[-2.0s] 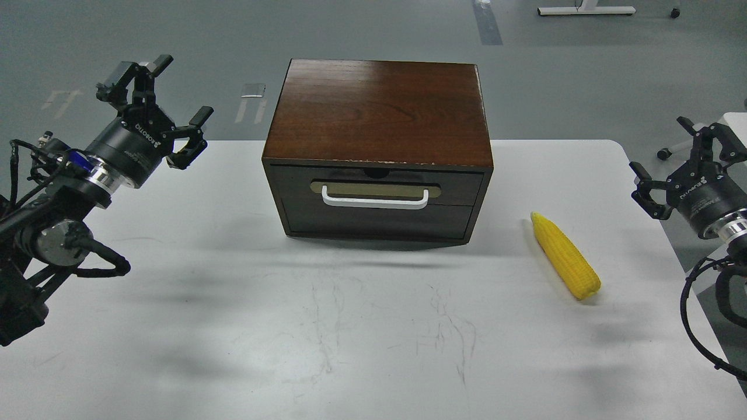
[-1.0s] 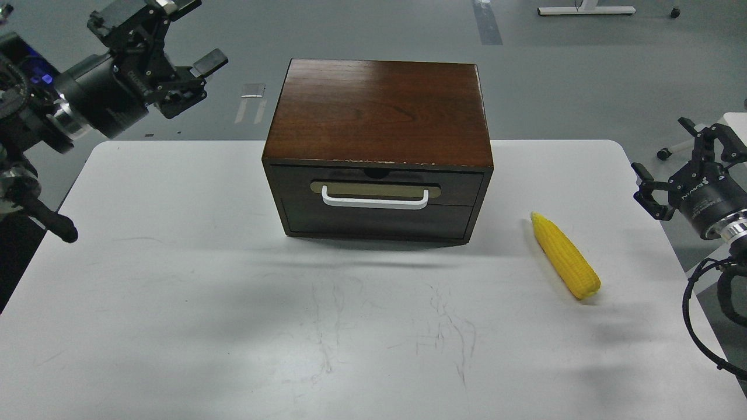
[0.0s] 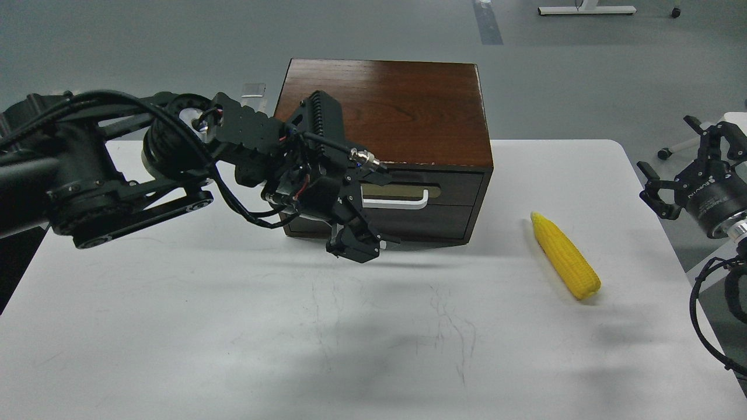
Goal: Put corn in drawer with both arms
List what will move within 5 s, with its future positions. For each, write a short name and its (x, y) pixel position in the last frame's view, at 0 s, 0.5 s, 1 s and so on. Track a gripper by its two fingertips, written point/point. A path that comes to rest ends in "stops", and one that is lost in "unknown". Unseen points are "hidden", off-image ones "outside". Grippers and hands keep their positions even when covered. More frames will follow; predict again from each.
dark wooden drawer with white handle: (376, 187) (376, 187) (376, 187) (376, 187) (376, 187) (376, 187) (376, 189) (374, 199) (374, 205) stops
robot's left gripper: (393, 241)/(384, 185) (395, 238)/(384, 186) (388, 242)/(376, 193) (388, 245)/(376, 196) (389, 247)/(377, 199) (387, 250)/(375, 203) (387, 264)/(380, 214) (388, 277)/(385, 225) (390, 301)/(393, 245) (386, 300)/(391, 241) (461, 203)/(440, 148)

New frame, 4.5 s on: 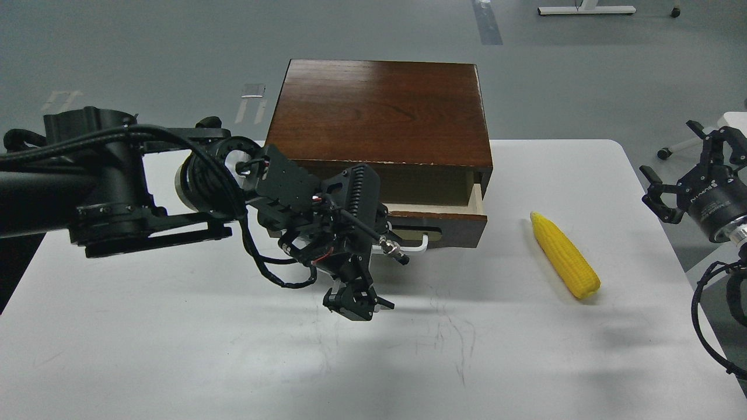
yellow corn cob: (566, 255) (566, 255) (566, 255) (566, 255) (566, 255) (566, 255) (550, 222) (508, 132) (465, 43) (372, 131) (373, 166)
robot's left gripper: (386, 299)/(392, 240) (466, 190)/(443, 137) outside/(331, 11) outside/(222, 46) outside/(214, 41) outside/(211, 37) outside/(207, 32) outside/(205, 31) outside/(206, 29) outside/(201, 25) outside/(198, 22)
robot's right gripper: (692, 124)/(646, 165) (695, 126)/(650, 167) (691, 129)/(646, 170) (664, 131)/(643, 177) (615, 195)/(650, 199) (565, 248)/(600, 238) (569, 265)/(569, 265) (588, 179)/(588, 179) (478, 51)/(478, 51) (394, 155)/(394, 155) (399, 179)/(399, 179)

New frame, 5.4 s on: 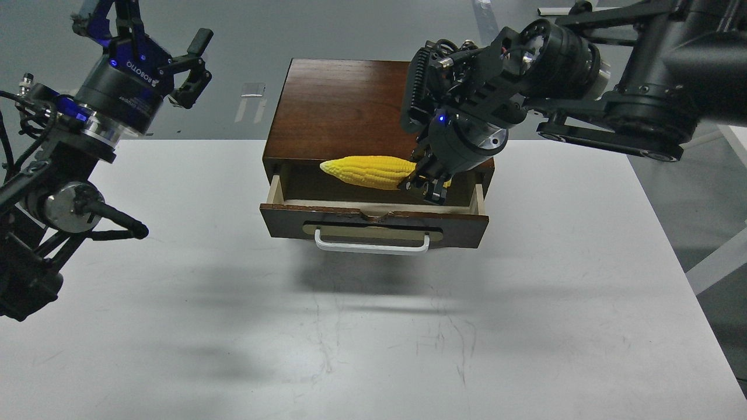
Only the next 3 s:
yellow corn cob: (383, 174) (390, 182) (394, 190) (411, 186) (406, 187) (400, 188) (400, 188)
robot's left gripper: outside/(198, 21) outside/(197, 21) outside/(196, 15) outside/(193, 12) outside/(201, 17) outside/(216, 38) (176, 16)/(227, 65)
robot's right gripper: (407, 184)/(407, 184) (412, 202)/(415, 181) (412, 211)/(418, 173) (400, 181)/(415, 136) (468, 8)/(488, 41) (635, 25)/(595, 80) (629, 103)/(590, 148)

